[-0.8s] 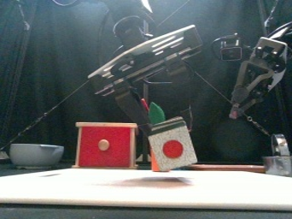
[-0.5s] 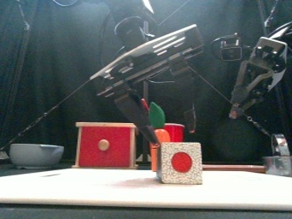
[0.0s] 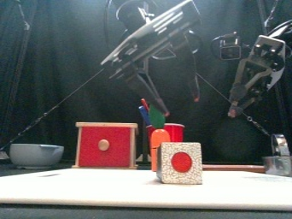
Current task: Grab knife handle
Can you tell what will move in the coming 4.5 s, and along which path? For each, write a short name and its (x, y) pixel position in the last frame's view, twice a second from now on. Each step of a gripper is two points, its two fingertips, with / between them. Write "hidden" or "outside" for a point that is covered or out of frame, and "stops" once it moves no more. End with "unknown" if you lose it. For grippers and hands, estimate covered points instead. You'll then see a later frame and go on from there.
red-handled knife: (156, 125) (156, 125) (156, 125) (156, 125) (156, 125) (156, 125) (157, 125) (159, 124) hidden (165, 123)
left gripper: (167, 115)/(197, 100) (146, 104)/(169, 91) (125, 94)/(141, 83) (106, 88)/(117, 78) (94, 92)/(103, 82) (86, 92)/(94, 82) (86, 94)/(93, 84) (85, 95)/(93, 85) (85, 96)/(93, 87) (84, 97)/(92, 88)
right gripper: (230, 115)/(233, 117) (209, 99)/(215, 105) (188, 82)/(197, 93) (166, 72)/(178, 86) (144, 84)/(160, 94) (136, 97)/(153, 102) (141, 106)/(158, 107) (146, 108)/(163, 110) (148, 110)/(166, 112) (153, 111)/(164, 113)

